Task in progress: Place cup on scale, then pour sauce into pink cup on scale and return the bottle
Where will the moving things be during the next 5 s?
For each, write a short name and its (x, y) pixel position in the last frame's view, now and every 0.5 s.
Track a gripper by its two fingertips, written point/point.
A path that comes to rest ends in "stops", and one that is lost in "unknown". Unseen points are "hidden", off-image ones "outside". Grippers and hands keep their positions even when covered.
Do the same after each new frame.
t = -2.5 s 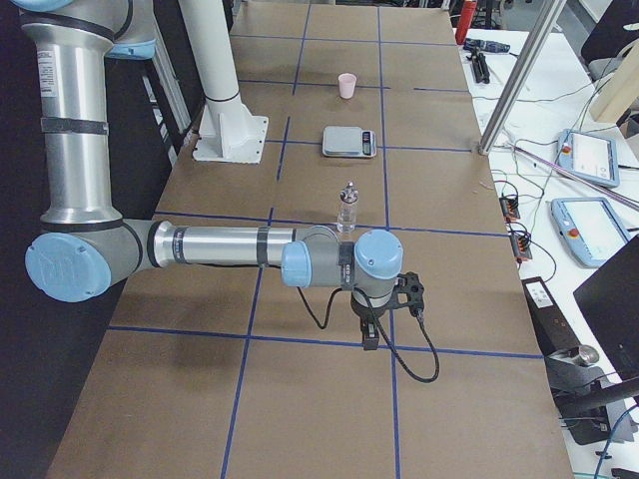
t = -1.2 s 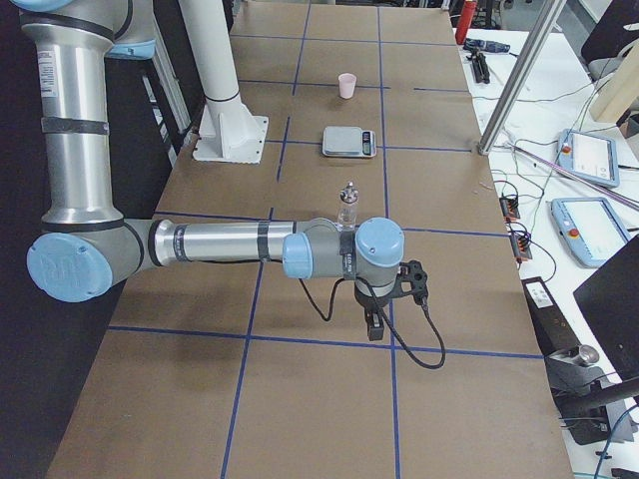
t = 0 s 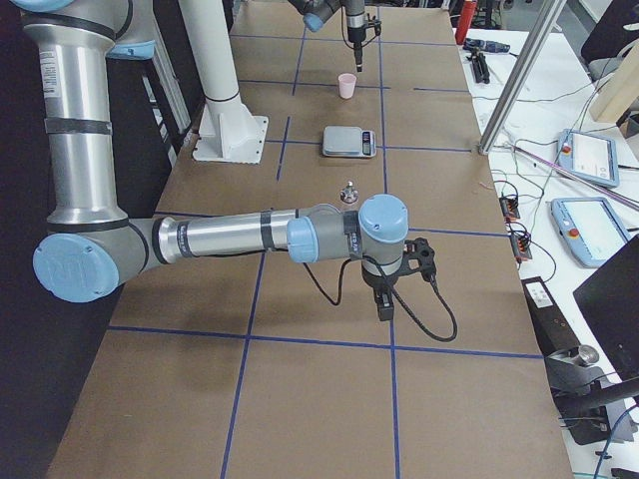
robot's left gripper: (360, 60)/(361, 69) (358, 67)/(358, 77) (356, 67)/(356, 77) (355, 67)/(354, 76) (352, 69)/(351, 79) (350, 72)/(350, 81) (350, 77)/(350, 79) (341, 67)/(341, 67) (348, 67)/(348, 68) (353, 87)/(353, 88) (351, 106)/(352, 106)
robot's right gripper: (375, 282)/(382, 316) (377, 274)/(384, 308) (378, 268)/(385, 303) (378, 268)/(385, 302) (377, 269)/(384, 303) (377, 269)/(384, 303) (377, 269)/(385, 303) (377, 265)/(384, 299) (379, 224)/(381, 256) (368, 178)/(366, 208) (359, 161)/(356, 189)

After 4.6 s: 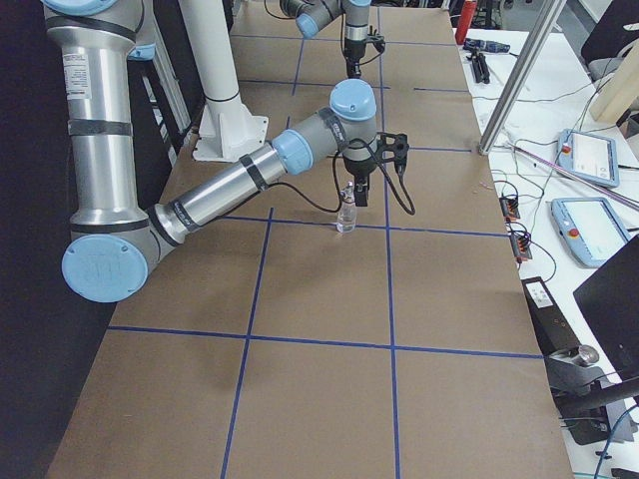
robot's left gripper: (353, 90)/(353, 90) (351, 107)/(351, 107) (348, 113)/(348, 114) (348, 115)/(349, 117) (346, 107)/(350, 116) (352, 84)/(355, 94) (364, 65)/(366, 75) (366, 48)/(366, 58) (369, 41)/(366, 51) stops
robot's right gripper: (367, 175)/(365, 205) (358, 160)/(355, 188) (353, 154)/(350, 181) (349, 149)/(346, 176) (343, 148)/(340, 174) (329, 152)/(325, 175) (323, 170)/(321, 192) (327, 194)/(328, 216) (336, 195)/(339, 216) (341, 198)/(344, 217) (343, 200)/(346, 220)

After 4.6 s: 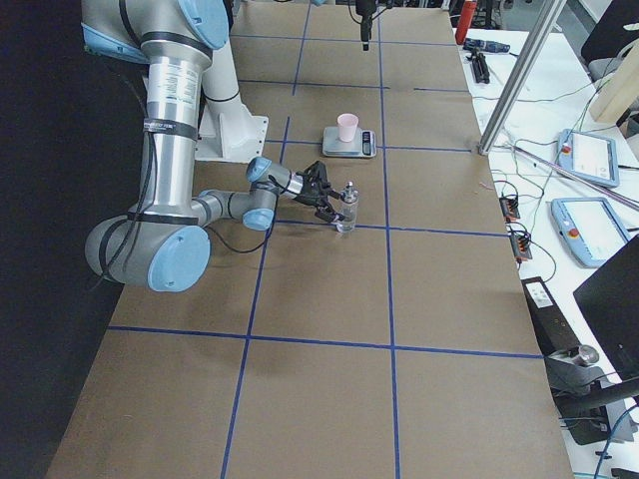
clear glass sauce bottle with metal spout: (347, 210) (347, 210) (347, 210) (347, 210) (348, 209) (352, 204) (357, 199) (364, 186) (376, 162) (380, 145) (375, 141)
robot's left gripper: (370, 40)/(367, 50) (370, 40)/(367, 51) (370, 40)/(367, 51) (370, 40)/(367, 51) (370, 40)/(367, 51) (370, 40)/(367, 51) (370, 40)/(367, 51) (370, 40)/(367, 50) (373, 36)/(370, 46) (385, 16)/(379, 28) outside
robot's right gripper: (341, 198)/(344, 218) (343, 201)/(346, 220) (344, 205)/(346, 224) (344, 206)/(348, 225) (347, 206)/(350, 224) (351, 207)/(354, 225) (358, 207)/(361, 220) (368, 190)/(372, 203) (381, 169)/(386, 179) (387, 150)/(394, 155) (388, 145)/(396, 147)

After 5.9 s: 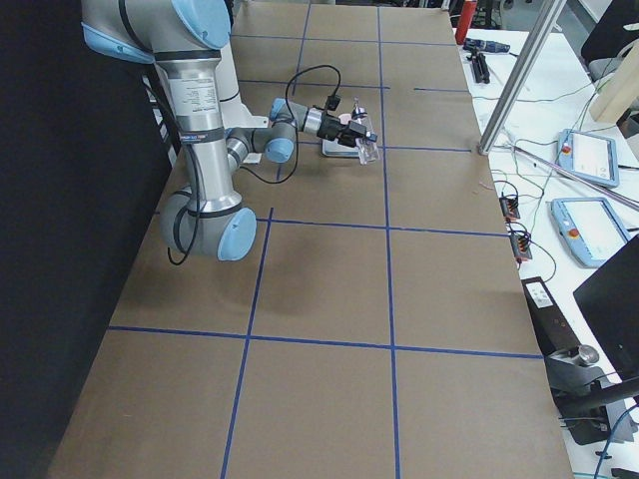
robot's right gripper: (372, 147)/(378, 141) (369, 144)/(374, 135) (370, 145)/(375, 133) (372, 147)/(376, 133) (373, 146)/(377, 130) (373, 143)/(376, 127) stops

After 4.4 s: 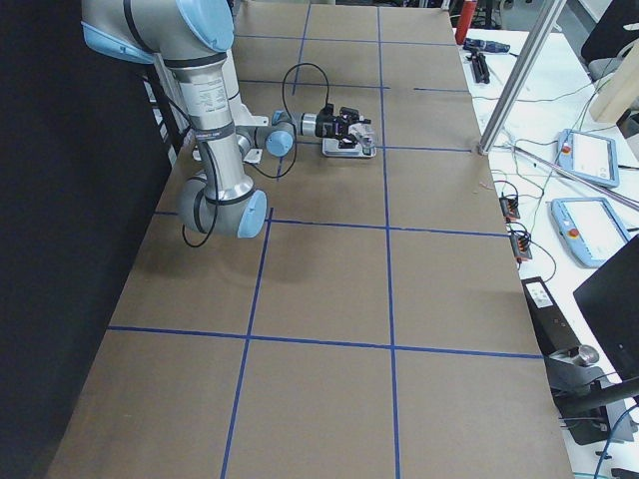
clear glass sauce bottle with metal spout: (360, 134) (360, 133) (360, 130) (362, 134) (366, 141) (370, 152) (372, 174) (369, 189) (366, 203) stops
robot's right gripper: (370, 140)/(372, 124) (369, 141)/(371, 125) (369, 141)/(371, 127) (369, 131)/(372, 123) (370, 124)/(373, 124) (377, 156)/(379, 165) (380, 176)/(378, 189) (377, 192)/(374, 206) (375, 207)/(372, 220) stops

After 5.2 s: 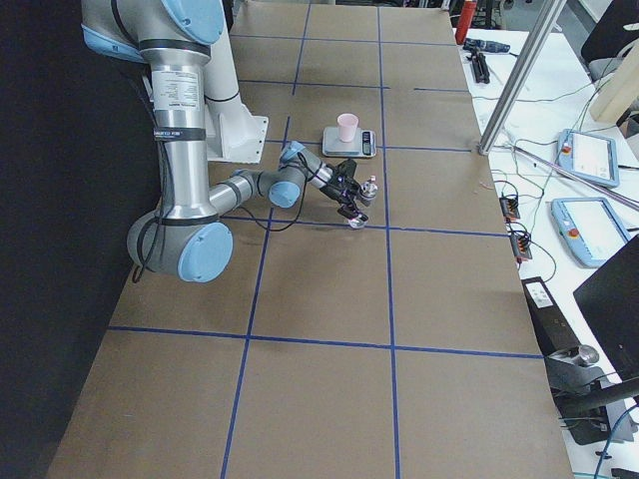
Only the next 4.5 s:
robot's right gripper: (371, 207)/(367, 220) (370, 207)/(367, 221) (370, 205)/(366, 222) (366, 200)/(362, 218) (351, 193)/(347, 211) (331, 187)/(328, 201) (311, 172)/(309, 182) (322, 149)/(324, 157) (347, 151)/(356, 165) (366, 197)/(379, 221)

